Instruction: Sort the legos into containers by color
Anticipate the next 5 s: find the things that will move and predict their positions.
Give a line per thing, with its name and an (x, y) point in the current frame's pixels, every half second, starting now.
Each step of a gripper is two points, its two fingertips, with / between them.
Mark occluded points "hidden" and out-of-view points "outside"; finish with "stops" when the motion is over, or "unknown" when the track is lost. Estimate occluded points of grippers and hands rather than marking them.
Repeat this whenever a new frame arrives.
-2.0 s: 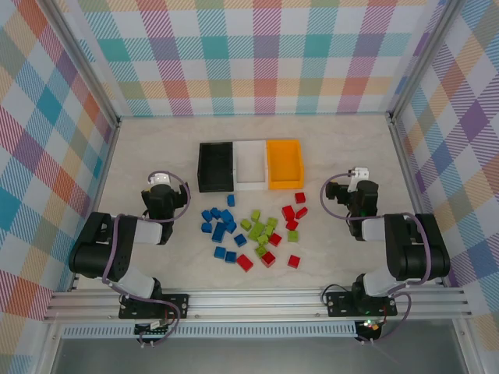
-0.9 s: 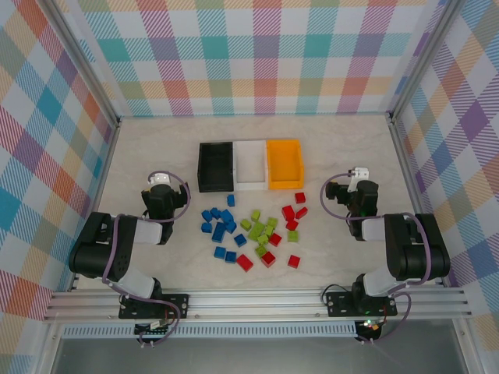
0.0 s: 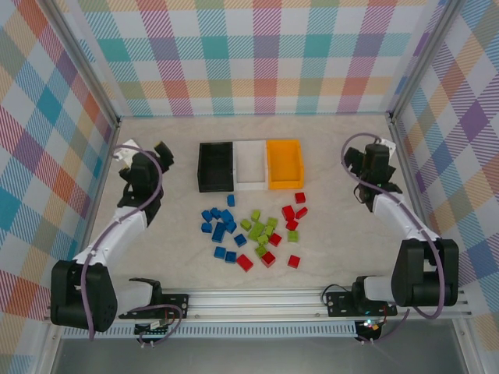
large red square brick: (267, 259) (267, 259) hidden hidden hidden hidden hidden (280, 161) stops
robot's left gripper: (132, 164)/(156, 147) (133, 175)/(153, 153) (178, 210)/(200, 195) (178, 217)/(201, 202) (179, 218)/(202, 204) (182, 215)/(205, 201) (186, 214)/(209, 200) (203, 222)/(228, 215) (269, 248)/(293, 261) (282, 255)/(302, 272) (285, 256)/(297, 267)
robot's right gripper: (354, 154)/(380, 166) (328, 173)/(351, 186) (264, 249)/(284, 242) (264, 265)/(279, 257) (265, 261)/(272, 257) (267, 221)/(275, 219) (277, 163)/(285, 163) (272, 158)/(291, 160) (309, 173)/(331, 179) (320, 176)/(342, 184) (323, 174)/(344, 183)

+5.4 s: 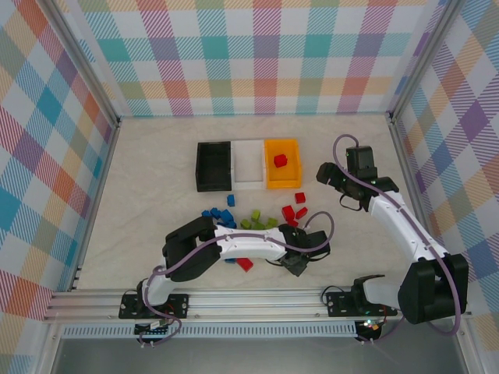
robot's left gripper: (287, 256)/(295, 263) (278, 228)/(287, 233) (276, 163)/(285, 164) (278, 158)/(290, 159) (271, 157)/(299, 159) (210, 195)/(239, 194) (183, 214)/(212, 208) (181, 215)/(210, 209) stops
robot's right gripper: (324, 173)/(345, 182) (325, 174)/(346, 184) (326, 176)/(346, 185) (325, 178)/(345, 188) (312, 185)/(332, 192) (264, 247)/(280, 241) (254, 255)/(269, 247) (252, 255)/(264, 249) (254, 253)/(263, 248) (253, 233)/(262, 229) (247, 164)/(257, 163)

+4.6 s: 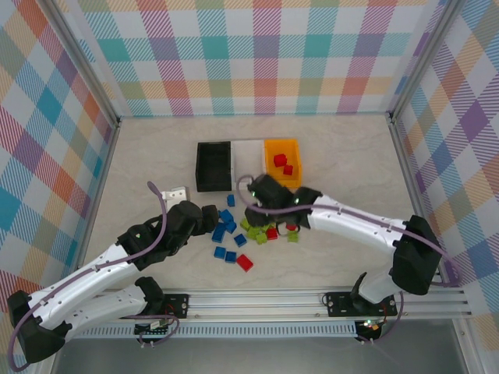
robot's left gripper: (181, 215)/(210, 209) (181, 217)/(210, 213) (185, 221)/(214, 218) (195, 225)/(225, 226) (225, 241)/(245, 248) (228, 242)/(245, 249) (201, 244)/(219, 245) (208, 239)/(224, 240) (202, 244)/(219, 245) (198, 247)/(218, 249) (197, 264)/(217, 268)
robot's right gripper: (252, 215)/(261, 211) (245, 163)/(255, 161) (240, 160)/(257, 158) (262, 188)/(282, 184) (284, 213)/(303, 210) stops

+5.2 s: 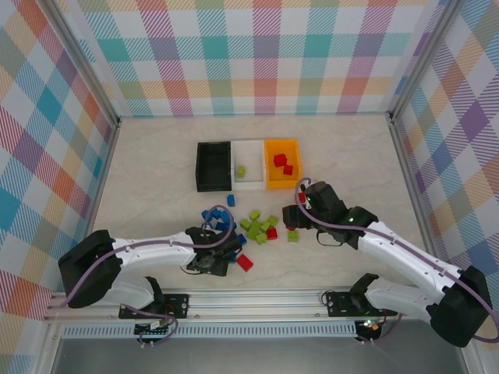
blue square brick: hidden hidden (221, 254) hidden hidden hidden hidden (212, 173) stops
blue square brick: (231, 257) hidden hidden hidden (240, 241) stops
robot's left gripper: (199, 263)/(219, 267) (205, 259)/(224, 264) (216, 245)/(236, 249) (213, 244)/(231, 247) (209, 251)/(224, 253) (211, 249)/(221, 250) (207, 176)/(216, 175) (205, 162)/(221, 161) (198, 171)/(228, 166) (178, 224)/(206, 217) (177, 228)/(205, 221)
robot's right gripper: (287, 214)/(307, 212) (288, 212)/(308, 210) (288, 212)/(308, 210) (288, 212)/(308, 210) (288, 212)/(308, 210) (288, 212)/(308, 210) (287, 211)/(307, 209) (287, 211)/(308, 209) (266, 226)/(283, 220) (248, 213)/(262, 208) (248, 215)/(261, 210)

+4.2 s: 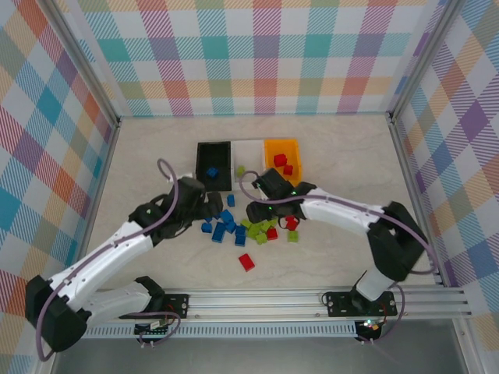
robot's left gripper: (187, 205)/(215, 199) (177, 227)/(205, 220) (177, 229)/(205, 221) (177, 229)/(205, 222) (178, 229)/(206, 222) (186, 232)/(213, 226) (204, 241)/(226, 243) (211, 237)/(227, 239) (214, 229)/(223, 230) (207, 175)/(216, 173) (209, 162)/(218, 161)
robot's right gripper: (252, 214)/(267, 209) (247, 214)/(261, 209) (248, 216)/(259, 211) (249, 215)/(256, 212) (240, 170)/(249, 168) (239, 165)/(254, 162) (250, 165)/(267, 162) (256, 171)/(273, 168) (259, 177)/(276, 175) (264, 186)/(281, 184) (268, 198)/(286, 195)

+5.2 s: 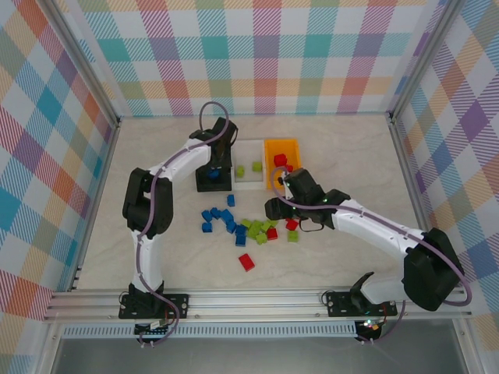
lime green square brick: (292, 236) hidden hidden hidden hidden (253, 168) hidden (253, 168) stops
blue square brick: (207, 228) hidden hidden hidden hidden hidden hidden hidden hidden hidden (210, 178)
robot's left gripper: (205, 165)/(221, 163) (206, 170)/(234, 164) (195, 224)/(223, 219) (183, 225)/(211, 218) (175, 230)/(204, 222) (183, 234)/(210, 228) (188, 236)/(210, 232) (196, 231)/(215, 228) (202, 227)/(212, 226) (207, 185)/(216, 183) (207, 170)/(219, 168)
robot's right gripper: (269, 209)/(286, 206) (281, 226)/(298, 225) (287, 237)/(301, 236) (290, 234)/(299, 234) (247, 169)/(256, 168) (241, 159)/(256, 157) (250, 164)/(267, 162) (260, 179)/(277, 176) (260, 180)/(277, 177) (265, 186)/(282, 184) (272, 194)/(291, 192)

